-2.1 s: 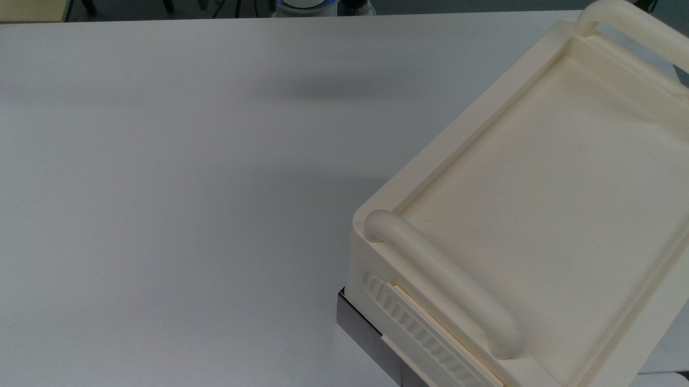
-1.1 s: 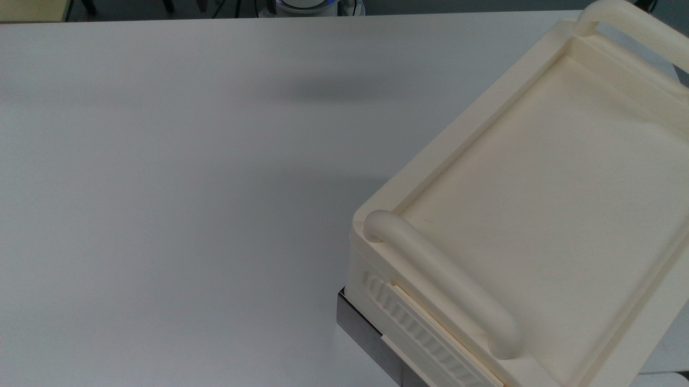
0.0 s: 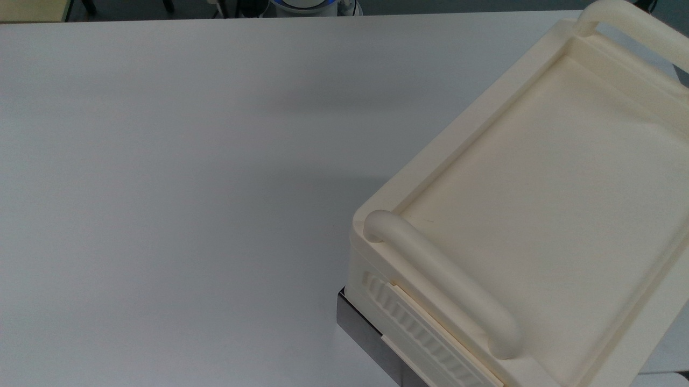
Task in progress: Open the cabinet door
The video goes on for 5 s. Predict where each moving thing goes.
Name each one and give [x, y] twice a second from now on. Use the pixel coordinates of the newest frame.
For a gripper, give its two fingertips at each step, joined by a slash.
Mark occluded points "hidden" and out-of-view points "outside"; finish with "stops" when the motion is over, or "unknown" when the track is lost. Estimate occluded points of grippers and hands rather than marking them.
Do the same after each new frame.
cream cabinet door with copper handle: hidden hidden hidden hidden hidden hidden hidden hidden hidden [436, 139] [401, 130]
gripper: [234, 19]/outside [308, 16]/outside [365, 25]/[394, 4] [410, 49]/[432, 32] [459, 68]/[479, 50] [477, 92]/[497, 75] [490, 106]/[506, 92] [500, 103]/[507, 97] [497, 100]/[504, 94] [466, 80]/[473, 74] [407, 58]/[415, 52]

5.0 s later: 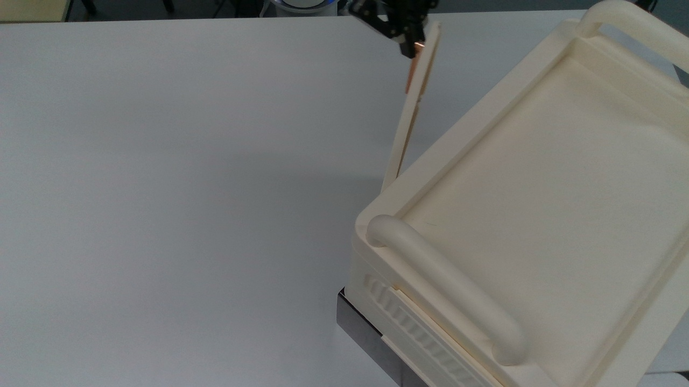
cream cabinet door with copper handle: [403, 130] [360, 130] [334, 135] [321, 141] [316, 142] [315, 143] [315, 143] [309, 149] [283, 173] [265, 194] [265, 193]
gripper: [411, 59]/[419, 53] [284, 59]/[327, 39] [156, 52]/[222, 36] [99, 24]/[168, 16] outside outside [247, 35]/[309, 46] [225, 52]/[281, 70] [175, 49]/[227, 70] [181, 26]/[241, 42] outside

